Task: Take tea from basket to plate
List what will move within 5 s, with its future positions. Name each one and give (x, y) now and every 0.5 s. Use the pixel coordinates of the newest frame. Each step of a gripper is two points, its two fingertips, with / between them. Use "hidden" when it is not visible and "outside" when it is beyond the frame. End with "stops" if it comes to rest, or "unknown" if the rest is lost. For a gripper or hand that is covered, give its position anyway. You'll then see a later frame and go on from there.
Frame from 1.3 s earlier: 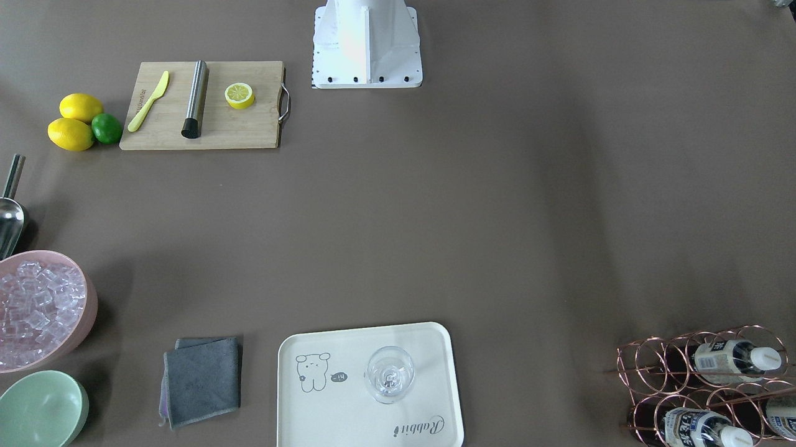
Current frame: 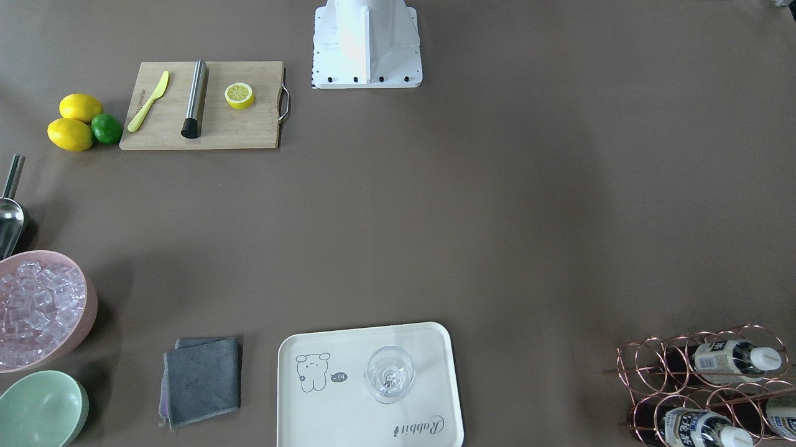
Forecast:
copper wire basket: (711, 390) (711, 390) (711, 390) (711, 390) (711, 390) (711, 390) (712, 383) (715, 366) (710, 324) (681, 224) (628, 195)
tea bottle with white cap: (694, 428) (694, 428) (694, 428) (694, 428) (694, 428) (694, 428) (698, 422) (709, 406) (706, 362) (659, 254) (600, 223)
tea bottle with white cap: (720, 361) (720, 361) (720, 361) (720, 361) (720, 361) (720, 361) (723, 354) (731, 334) (728, 290) (692, 191) (638, 165)
tea bottle with white cap: (776, 415) (776, 415) (776, 415) (776, 415) (776, 415) (776, 415) (777, 407) (781, 388) (779, 345) (752, 244) (695, 216)

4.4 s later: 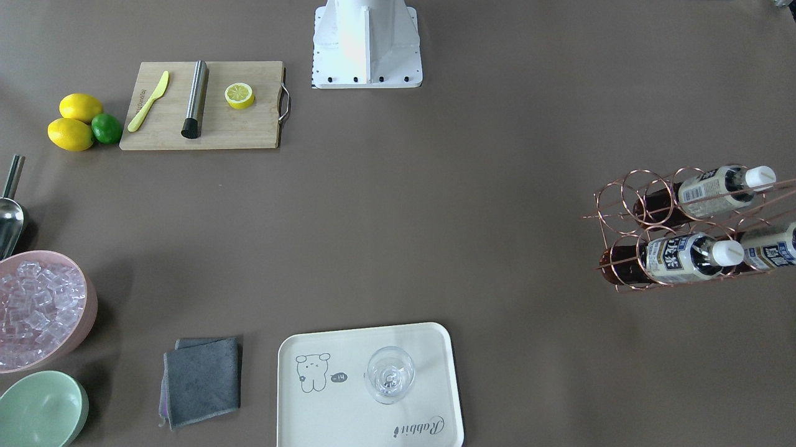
copper wire basket: (690, 230) (638, 200) (585, 171) (519, 155) (439, 164) (401, 169) (377, 171) stops
tea bottle with white cap: (669, 260) (610, 228) (552, 197) (481, 180) (399, 189) (358, 192) (332, 193) stops
tea bottle with white cap: (701, 196) (648, 170) (594, 143) (527, 129) (445, 139) (405, 143) (379, 144) stops
tea bottle with white cap: (762, 250) (705, 221) (648, 193) (578, 177) (497, 183) (456, 187) (430, 187) (426, 182) stops
robot's left gripper: outside outside (742, 89)/(732, 78) (580, 90)/(573, 79) (466, 99)/(462, 88) (406, 106)/(402, 94) (388, 111)/(385, 99) (384, 122)/(381, 110) stops
robot's right gripper: outside outside outside outside outside outside outside outside (115, 196)/(68, 186) (163, 198)/(120, 179) (212, 196)/(171, 171)

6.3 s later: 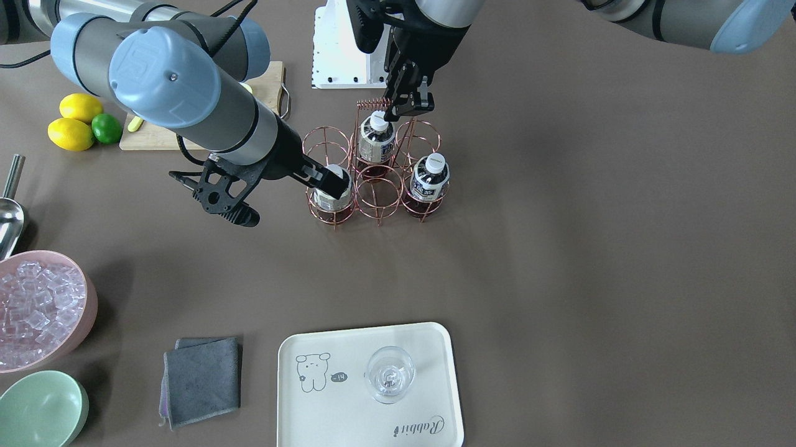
copper wire basket: (374, 169) (376, 169) (376, 170) (376, 171) (377, 173) (374, 171) (370, 170) (396, 176) (481, 198) (562, 226) (619, 284)
tea bottle with white cap: (331, 192) (331, 192) (330, 193) (329, 194) (325, 190) (312, 243) (299, 296) (292, 340) (301, 363) (307, 381) (307, 373)
tea bottle with white cap: (376, 140) (376, 140) (375, 142) (375, 144) (374, 145) (374, 146) (373, 146) (401, 152) (488, 169) (569, 193) (629, 249)
tea bottle with white cap: (428, 181) (428, 181) (428, 182) (429, 182) (429, 183) (426, 187) (424, 191) (454, 198) (554, 213) (645, 236) (697, 300)
robot's left gripper: (388, 125)/(385, 113) (388, 124)/(385, 112) (388, 123)/(385, 112) (389, 124)/(386, 112) (394, 127)/(391, 115) (395, 128)/(392, 116) (394, 121)/(391, 109) (404, 86)/(400, 74) (486, 80)/(479, 67) (669, 127)/(656, 113) (785, 212)/(770, 196)
robot's right gripper: (338, 191)/(296, 168) (346, 183)/(313, 165) (350, 179)/(321, 163) (347, 176)/(331, 168) (331, 169)/(314, 159) (304, 130)/(286, 119) (305, 210)/(284, 199) (284, 329)/(261, 320) (303, 362)/(280, 357) (312, 359)/(289, 356) (318, 357)/(292, 353)

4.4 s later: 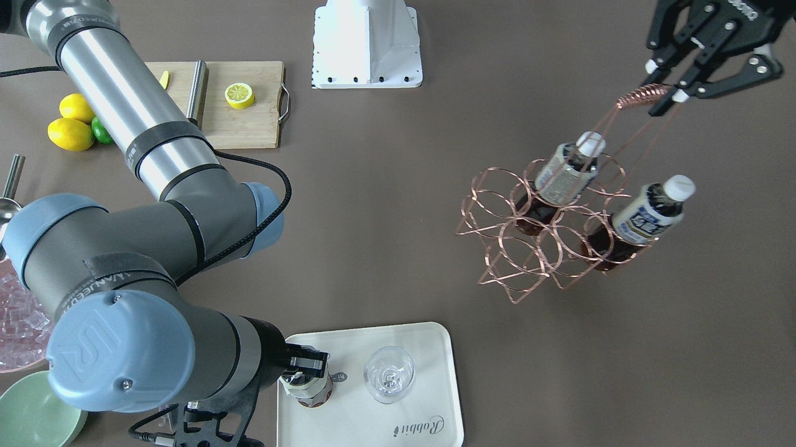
copper wire basket: (551, 216) (609, 273) (667, 331) (703, 362) (710, 368) (703, 367) (692, 366) (679, 365) (667, 364) stops
tea bottle with white cap: (307, 382) (307, 375) (306, 367) stops
tea bottle with white cap: (558, 183) (618, 239) (677, 295) (721, 328) (730, 336) (718, 336) (702, 336) (684, 335) (666, 334) stops
tea bottle with white cap: (636, 225) (687, 288) (739, 352) (768, 386) (772, 394) (769, 394) (758, 393) (744, 391) (729, 390) stops
robot's left gripper: (637, 113)/(625, 100) (767, 197)/(752, 182) outside outside outside outside outside outside outside outside outside
robot's right gripper: (310, 360)/(287, 356) (317, 357)/(292, 353) (340, 353)/(278, 344) (245, 282)/(179, 278) (86, 193)/(24, 196) outside outside outside outside stops

